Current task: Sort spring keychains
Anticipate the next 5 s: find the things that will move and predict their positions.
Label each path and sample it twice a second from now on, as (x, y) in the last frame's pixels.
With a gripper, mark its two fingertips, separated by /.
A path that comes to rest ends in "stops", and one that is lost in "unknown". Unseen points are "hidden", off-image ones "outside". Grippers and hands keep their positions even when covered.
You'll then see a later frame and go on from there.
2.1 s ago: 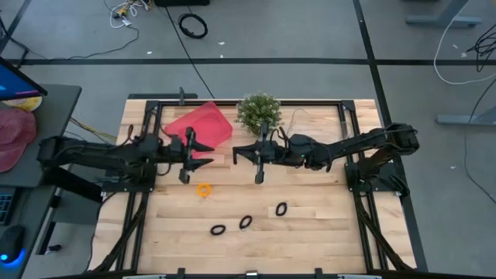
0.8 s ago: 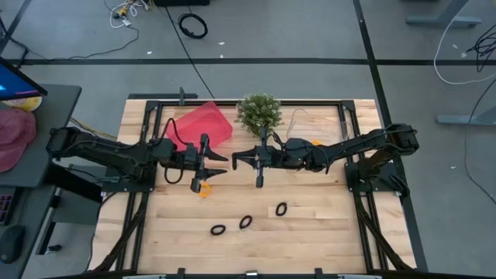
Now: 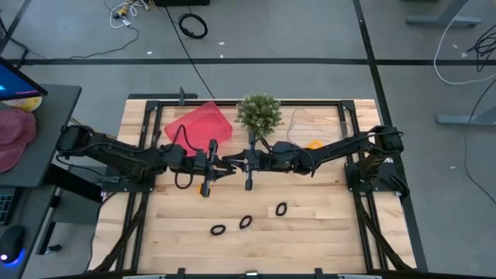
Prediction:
black spring ring: (227, 164) (226, 162) (208, 141) (196, 127) (191, 128) (190, 129) (194, 130) stops
robot's left gripper: (236, 168)/(236, 170) (234, 164)/(234, 165) (215, 140)/(216, 141) (197, 120)/(198, 121) (191, 116)/(197, 122) (188, 118)/(194, 125) (193, 120)/(199, 126) (204, 126)/(208, 134) (200, 132)/(204, 139) (197, 162)/(197, 171) (201, 176)/(200, 184)
robot's right gripper: (223, 160)/(223, 160) (225, 160)/(226, 153) (236, 161)/(237, 149) (236, 161)/(237, 149) (236, 161)/(237, 149) (236, 161)/(237, 149) (236, 164)/(238, 151) (252, 177)/(251, 164) (257, 186)/(256, 173) (257, 180)/(256, 168) (257, 180)/(256, 168)

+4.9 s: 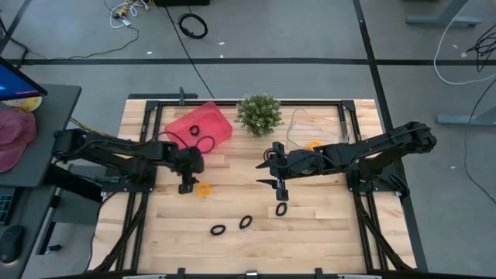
orange spring ring: (204, 189) (204, 189) (206, 188) (206, 188) (207, 188) (212, 183) hidden hidden hidden (222, 152) (222, 152)
robot's left gripper: (199, 173)/(198, 182) (202, 181)/(201, 189) (207, 181)/(207, 181) (208, 179)/(207, 182) (208, 180)/(206, 187) (208, 178)/(208, 179) (217, 156)/(217, 156) (210, 141)/(210, 141) (216, 146)/(216, 146) stops
robot's right gripper: (257, 180)/(256, 168) (257, 180)/(256, 168) (257, 180)/(256, 168) (257, 180)/(256, 168) (257, 180)/(256, 168) (256, 180)/(255, 167) (255, 169)/(256, 156) (252, 157)/(256, 145) (240, 160)/(243, 149) (228, 157)/(231, 146) (223, 157)/(226, 148)

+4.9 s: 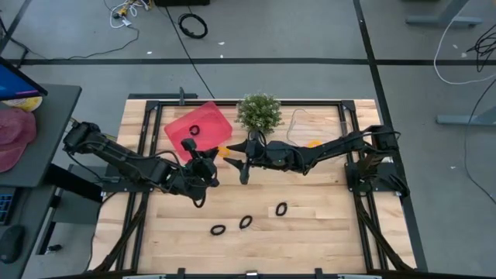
orange spring ring: (222, 152) (222, 153) (250, 144) (272, 136) hidden hidden hidden (321, 149) stops
robot's left gripper: (217, 148)/(217, 148) (218, 148)/(218, 149) (211, 143)/(214, 150) (201, 141)/(205, 149) stops
robot's right gripper: (223, 158)/(226, 147) (225, 155)/(225, 155) (240, 146)/(240, 145) (280, 132)/(280, 131) (308, 127)/(309, 126) (304, 132)/(312, 126) (288, 157)/(291, 147) (281, 177)/(281, 166) (282, 203)/(281, 193) (282, 206)/(282, 197) (280, 199)/(280, 199)

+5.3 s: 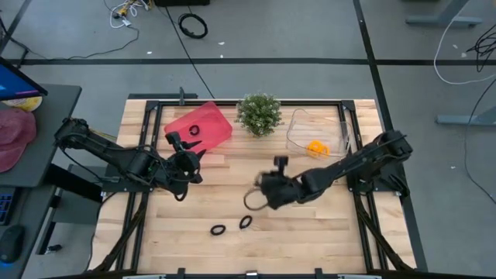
black spring ring: hidden hidden (231, 152) (229, 153) (226, 156) (224, 158) (221, 157) (209, 143) (198, 137) (192, 141) (185, 144)
robot's left gripper: (201, 141)/(205, 148) (207, 146)/(211, 154) (211, 151)/(215, 159) (215, 152)/(218, 161) (224, 155)/(227, 164) (222, 151)/(225, 159) (223, 157)/(223, 158) (208, 139)/(209, 140) (195, 126)/(195, 127) (192, 123)/(194, 124) (188, 121)/(196, 130)
robot's right gripper: (264, 175)/(264, 175) (244, 140)/(244, 140) (235, 148)/(235, 147) (232, 150)/(232, 150) (227, 153)/(227, 153) (227, 155)/(227, 155) (226, 157)/(226, 156) (230, 154)/(233, 147) (231, 153)/(234, 146) stops

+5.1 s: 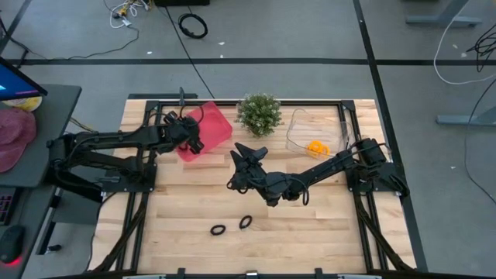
black spring ring: (246, 222) (246, 222) (246, 222) (246, 222) hidden hidden hidden hidden hidden (229, 156) (228, 157)
robot's left gripper: (190, 122)/(197, 131) (197, 127)/(203, 136) (195, 128)/(199, 137) (195, 128)/(199, 137) (194, 128)/(199, 137) (194, 128)/(199, 137) (194, 128)/(199, 137) (195, 129)/(200, 138) (209, 147)/(209, 158) (222, 151)/(222, 162) (227, 151)/(228, 161)
robot's right gripper: (232, 150)/(236, 143) (234, 149)/(240, 141) (232, 190)/(231, 177) (245, 210)/(243, 198) (248, 221)/(247, 210) (248, 218)/(247, 208) (248, 206)/(248, 205) (245, 155)/(246, 154) (239, 147)/(239, 147) (234, 153)/(234, 153) (232, 155)/(232, 155)

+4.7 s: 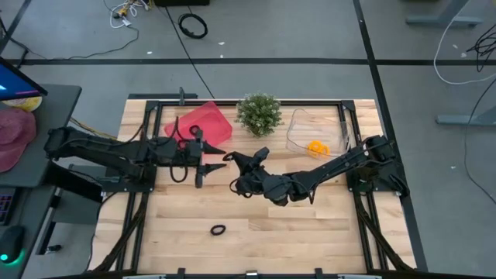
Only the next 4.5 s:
black spring ring: (229, 157) (227, 157) (227, 155) (212, 136) (198, 125) (191, 127) (189, 132) stops
robot's left gripper: (226, 152)/(226, 164) (228, 154)/(228, 158) (227, 154)/(227, 155) (210, 131)/(211, 132) (197, 123)/(197, 124) (189, 120)/(192, 124) (189, 121)/(194, 127) (197, 126)/(201, 133) (188, 128)/(192, 135) (187, 129)/(190, 136)
robot's right gripper: (233, 154)/(233, 154) (232, 155)/(232, 155) (233, 155)/(235, 151) (238, 151)/(243, 143) (238, 151)/(243, 143) (238, 151)/(243, 143) (235, 153)/(240, 145) (222, 174)/(225, 164) (223, 206)/(221, 195) (220, 223)/(217, 213)

